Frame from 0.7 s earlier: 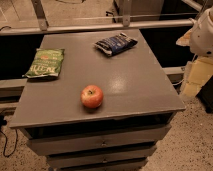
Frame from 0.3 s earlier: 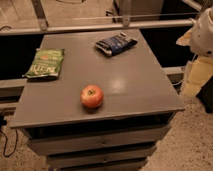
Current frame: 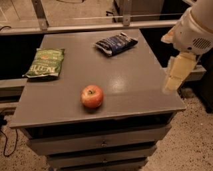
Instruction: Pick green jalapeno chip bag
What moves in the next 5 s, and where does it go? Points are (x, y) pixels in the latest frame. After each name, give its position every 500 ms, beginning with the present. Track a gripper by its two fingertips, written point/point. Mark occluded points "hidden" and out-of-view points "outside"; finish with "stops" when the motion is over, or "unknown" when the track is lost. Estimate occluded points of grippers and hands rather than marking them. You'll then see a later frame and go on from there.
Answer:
green jalapeno chip bag: (46, 63) (46, 63) (46, 63) (46, 63) (46, 63) (46, 63) (46, 63) (46, 63) (45, 63) (45, 62) (47, 58)
robot gripper with yellow fingers: (167, 92)/(162, 40) (119, 73)/(121, 28) (89, 64)/(99, 25) (72, 63)/(87, 27) (61, 63)/(77, 30) (52, 68)/(68, 37) (43, 74)/(60, 44) (37, 79)/(54, 50) (37, 77)/(52, 54) (38, 71)/(49, 59) (43, 60)/(45, 58)

